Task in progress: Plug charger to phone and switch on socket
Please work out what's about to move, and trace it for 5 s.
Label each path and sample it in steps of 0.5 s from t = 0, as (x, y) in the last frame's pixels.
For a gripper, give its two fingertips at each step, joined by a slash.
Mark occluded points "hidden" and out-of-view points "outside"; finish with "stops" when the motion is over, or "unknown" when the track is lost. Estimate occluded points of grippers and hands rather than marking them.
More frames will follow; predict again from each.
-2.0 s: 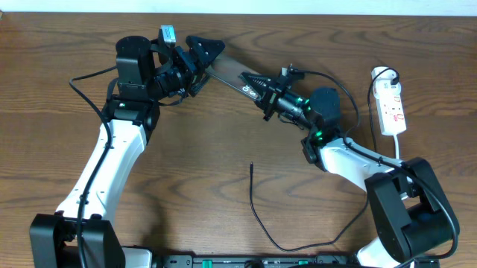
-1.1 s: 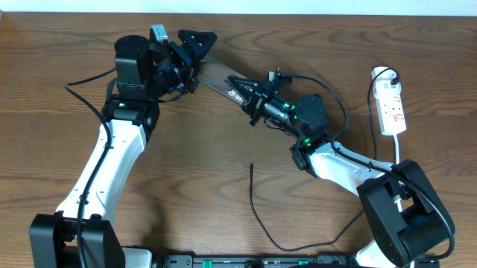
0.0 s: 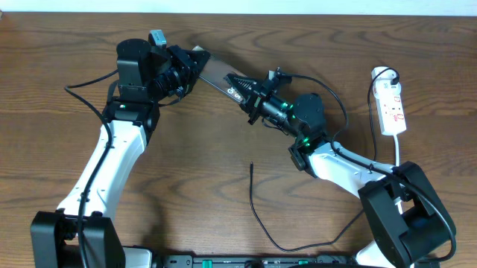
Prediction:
Galaxy smartphone: (218, 75) (217, 75) (217, 76) (217, 78) (190, 79) (160, 92) (167, 114) (173, 126) (175, 128) stops
robot's left gripper: (208, 56)/(208, 54) (205, 55)/(206, 54) (205, 55)/(206, 54) (209, 57)/(209, 56) (173, 53)/(173, 52) (159, 70)/(159, 70) (165, 91)/(166, 91) (177, 104)/(177, 104) stops
robot's right gripper: (227, 79)/(227, 80) (224, 80)/(224, 80) (224, 80)/(223, 81) (222, 72)/(213, 102) (221, 75)/(217, 102) (217, 98)/(231, 109) (230, 103)/(259, 114) (237, 137)/(269, 144) (226, 159)/(261, 164) (231, 170)/(266, 176) (232, 174)/(267, 179)

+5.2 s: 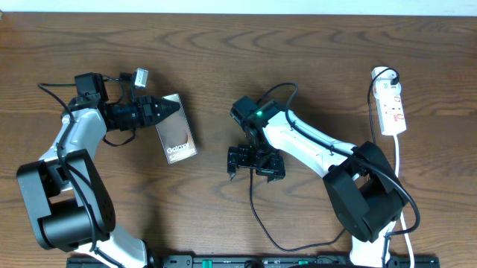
robot's right gripper: (233, 176)/(267, 180) (235, 176)/(268, 180) (238, 175)/(269, 178) (238, 173)/(269, 176) (240, 175)/(269, 177) (248, 177)/(275, 178) (248, 174)/(273, 177) (251, 173)/(268, 175) (254, 173)/(265, 174) stops

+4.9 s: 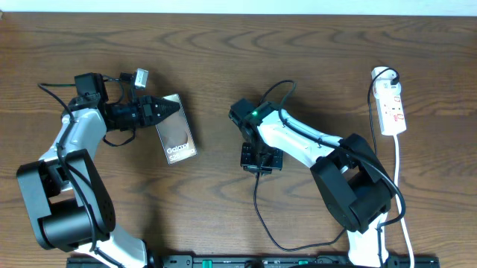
black charger cable: (332, 242) (332, 242) (332, 242) (332, 241) (325, 239) (316, 236) (323, 238) (330, 241) (336, 243) (339, 246) (341, 248)
robot's right gripper: (258, 173)/(261, 173) (256, 172)/(260, 172) (256, 171)/(259, 171) (257, 170)/(257, 170) (229, 167)/(229, 167) (210, 172)/(210, 172) (207, 170)/(207, 170) (217, 169)/(217, 169) (262, 166)/(262, 166) (258, 176)/(258, 176) (261, 182)/(261, 182)

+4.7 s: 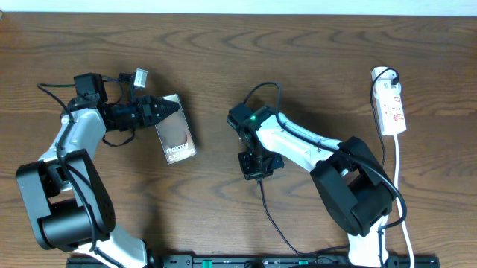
Galaxy smartphone: (174, 129) (174, 129) (174, 129) (174, 129) (174, 119) (174, 113) (174, 111) (174, 110) (174, 109) (171, 108) (163, 108)
black charger cable: (340, 247) (341, 248) (317, 237) (312, 235) (309, 229) (305, 228) (302, 225) stops
robot's left gripper: (176, 106)/(177, 106) (176, 106)/(177, 106) (176, 106)/(177, 106) (176, 105)/(177, 105) (176, 95)/(176, 95) (176, 90)/(176, 90) (176, 89)/(176, 90) (175, 86)/(175, 86) (175, 85)/(175, 85) (175, 85)/(175, 85) (157, 83)/(158, 83)
robot's right gripper: (258, 178)/(258, 178) (260, 182)/(260, 182) (211, 180)/(211, 180) (203, 181)/(203, 181) (206, 162)/(206, 162) (199, 165)/(199, 165) (196, 162)/(196, 162) (193, 155)/(193, 155) stops

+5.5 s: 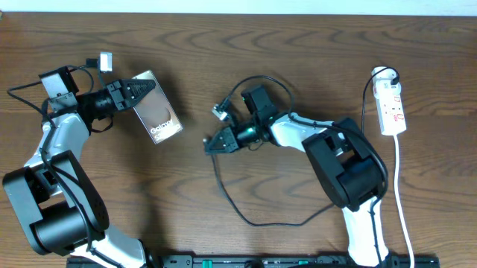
Galaxy smartphone: (156, 107) (157, 108) (157, 108) (157, 108) (157, 108) (157, 108) (157, 108) (157, 108) (157, 108) (158, 108) (167, 110)
black charger cable: (302, 224) (330, 233) (343, 245) (345, 248) (346, 249) (346, 249) (347, 249) (345, 247) (334, 240) (320, 232) (312, 229)
robot's left gripper: (153, 83)/(153, 83) (153, 84)/(153, 84) (153, 84)/(153, 84) (153, 84)/(153, 84) (153, 84)/(153, 84) (153, 84)/(153, 84) (153, 84)/(153, 84) (153, 84)/(153, 84) (153, 84)/(153, 84) (155, 84)/(155, 84) (171, 86)/(171, 86)
robot's right gripper: (209, 151)/(209, 151) (244, 151)/(244, 151) (269, 167)/(269, 167) (276, 173)/(276, 173) (277, 178)/(277, 178) (280, 185)/(280, 185) (280, 185)/(280, 185) (281, 188)/(281, 188) (238, 170)/(238, 170) (217, 166)/(217, 166) (208, 163)/(208, 163)

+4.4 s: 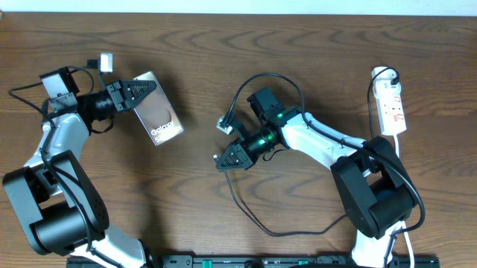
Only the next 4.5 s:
Galaxy smartphone: (157, 108) (166, 109) (175, 111) (177, 111) (180, 111) (180, 111) (179, 110) (179, 109) (171, 101) (168, 95)
black charger cable: (321, 233) (313, 229) (306, 226) (302, 223) (300, 221) (300, 221) (298, 221) (295, 218) stops
robot's left gripper: (154, 84)/(154, 84) (171, 85)/(171, 85) (176, 86)/(176, 86) (178, 87)/(178, 87) (182, 87)/(182, 87) (183, 87)/(183, 87) (183, 86)/(183, 86) (184, 84)/(184, 84) (174, 77)/(174, 77) (169, 71)/(169, 71)
robot's right gripper: (218, 166)/(218, 166) (209, 162)/(209, 162) (200, 160)/(200, 160) (197, 158)/(197, 158) (195, 154)/(195, 154) (195, 154)/(195, 154) (191, 157)/(191, 157) (188, 154)/(188, 154) stops

